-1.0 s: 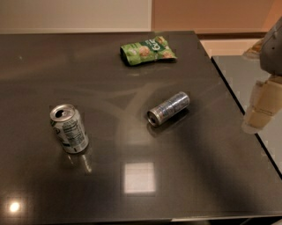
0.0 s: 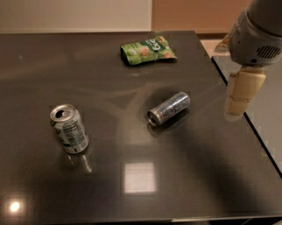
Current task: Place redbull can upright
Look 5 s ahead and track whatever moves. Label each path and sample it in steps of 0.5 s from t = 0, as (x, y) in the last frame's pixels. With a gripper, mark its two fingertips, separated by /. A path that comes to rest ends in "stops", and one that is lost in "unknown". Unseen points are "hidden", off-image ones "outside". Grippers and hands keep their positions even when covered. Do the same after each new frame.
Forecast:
slim silver and blue Red Bull can: (169, 109) (169, 109) (169, 109) (169, 109) (169, 109) (169, 109) (169, 109) (168, 105) (171, 97) (171, 85) (169, 76)
robot gripper: (215, 50)/(230, 118) (192, 51)/(215, 113) (171, 56)/(204, 114) (157, 69)/(197, 120) (152, 81)/(188, 122) (151, 94)/(178, 123) (150, 106)/(169, 123) (151, 101)/(165, 117) (156, 89)/(167, 106) (159, 72)/(166, 92) (162, 60)/(164, 80)

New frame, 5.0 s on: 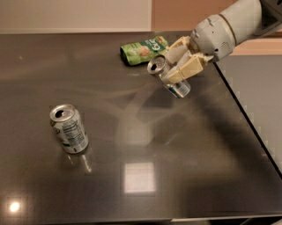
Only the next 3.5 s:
slim silver and blue Red Bull can: (169, 76) (172, 82) (173, 87) (174, 90) (174, 90) (174, 91) (177, 91) (178, 91)
robot gripper: (162, 60)/(164, 80) (170, 60)/(169, 83) (174, 66)/(171, 86) (176, 71)/(172, 88) (177, 73)/(172, 88) (178, 73)/(176, 91) (181, 69)/(186, 101) (182, 66)/(193, 108)

